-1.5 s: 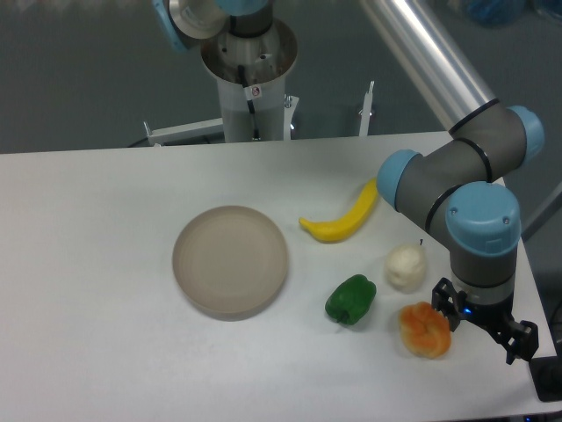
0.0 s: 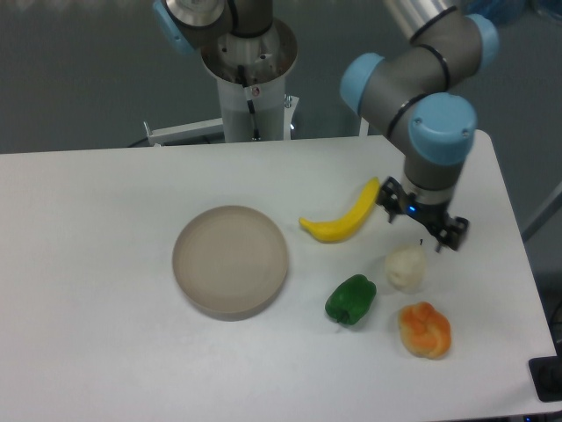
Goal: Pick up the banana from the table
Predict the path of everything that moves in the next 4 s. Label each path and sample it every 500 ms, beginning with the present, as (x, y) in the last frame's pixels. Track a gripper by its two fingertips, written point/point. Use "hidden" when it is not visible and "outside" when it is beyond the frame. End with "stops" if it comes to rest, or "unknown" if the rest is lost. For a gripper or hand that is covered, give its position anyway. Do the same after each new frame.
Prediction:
yellow banana: (346, 219) (346, 219) (346, 219) (346, 219) (346, 220) (346, 221) (363, 232) (384, 246) (399, 256)
gripper: (438, 244)/(394, 218) (395, 212)/(357, 188) (386, 216)/(350, 192) (380, 215)/(344, 192) (375, 216)/(347, 198) (369, 213)/(356, 204) (391, 217)/(377, 209) (427, 235)/(411, 227) (431, 252)/(414, 243)

